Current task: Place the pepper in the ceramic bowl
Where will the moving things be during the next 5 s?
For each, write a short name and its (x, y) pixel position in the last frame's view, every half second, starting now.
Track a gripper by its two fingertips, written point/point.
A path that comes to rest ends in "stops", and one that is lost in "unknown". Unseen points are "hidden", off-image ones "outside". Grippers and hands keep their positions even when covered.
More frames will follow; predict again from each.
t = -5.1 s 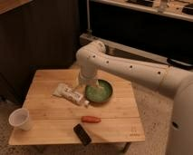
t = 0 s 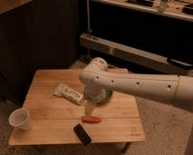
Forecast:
robot's right gripper: (101, 98)/(88, 116) (102, 100)/(89, 118) (103, 102)/(91, 120) (104, 105)/(92, 123) (104, 107)/(93, 125) (104, 108)/(93, 127) (104, 109)/(93, 128) stops

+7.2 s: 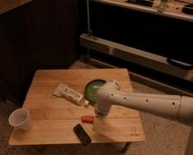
robot's right gripper: (100, 111)/(95, 130) (100, 111)/(95, 130) (99, 110)/(95, 129) (97, 110)/(95, 130) (93, 111)/(93, 130) (92, 111)/(92, 131) (90, 111)/(91, 131) (90, 111)/(91, 130) (90, 114)/(90, 122) (90, 116)/(91, 118) (82, 106)/(84, 119)

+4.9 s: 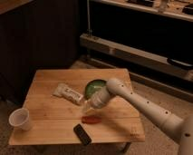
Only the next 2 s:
robot's right gripper: (82, 107)/(84, 118) (83, 103)/(86, 121) (86, 103)/(88, 123) (96, 109)/(98, 131) (99, 110)/(100, 131)

